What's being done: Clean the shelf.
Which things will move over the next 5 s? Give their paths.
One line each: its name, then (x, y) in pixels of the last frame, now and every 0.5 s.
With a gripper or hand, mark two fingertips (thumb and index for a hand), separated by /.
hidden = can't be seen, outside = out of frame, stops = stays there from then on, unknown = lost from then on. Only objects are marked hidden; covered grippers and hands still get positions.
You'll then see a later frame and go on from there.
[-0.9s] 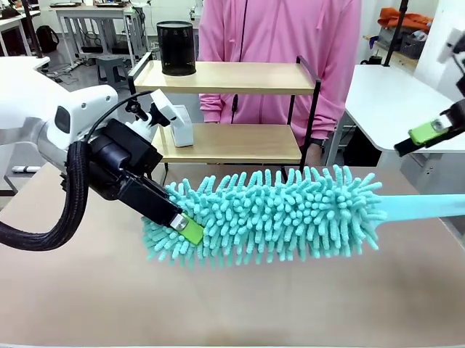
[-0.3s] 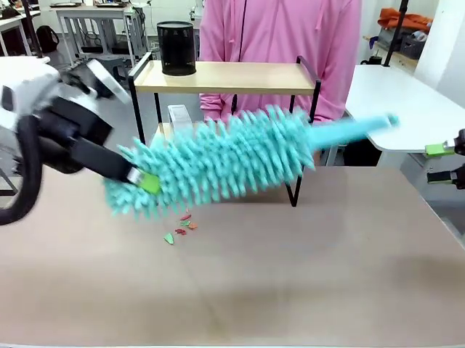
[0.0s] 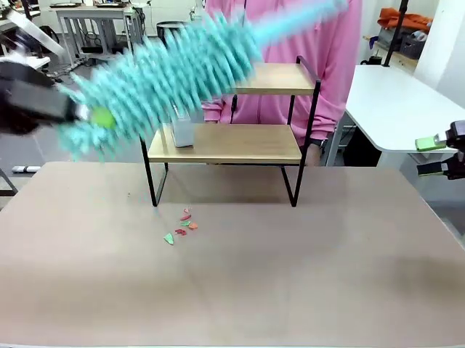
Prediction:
turquoise microfiber duster: (183, 76) (44, 40) (32, 91) (55, 120) (63, 120) (67, 115) (71, 110) (119, 81) (179, 45) (194, 39) (203, 39)
hand on the left: (219, 154)/(214, 165) (219, 154)/(215, 165) (212, 153)/(206, 164) (161, 134)/(144, 139) (138, 120)/(125, 125) (125, 107)/(121, 115) (112, 95)/(116, 106) (149, 95)/(153, 106) (199, 99)/(201, 110) (211, 102)/(214, 113) (219, 99)/(221, 111)
robot's left gripper: (117, 123)/(123, 126) (15, 38)/(22, 44) outside (45, 130)/(46, 136) (38, 128)/(40, 134) (32, 117)/(38, 145) (32, 100)/(44, 139) (87, 104)/(104, 146) (111, 127)/(124, 168) (125, 154)/(132, 191) (119, 148)/(128, 186)
robot's right gripper: (418, 171)/(416, 146) (419, 172)/(418, 146) (419, 172)/(418, 147) (419, 173)/(418, 147) (419, 173)/(418, 147) (419, 173)/(418, 147) (419, 173)/(418, 147) (417, 174)/(416, 149) (328, 204)/(324, 179) (298, 205)/(294, 175) (301, 205)/(298, 177)

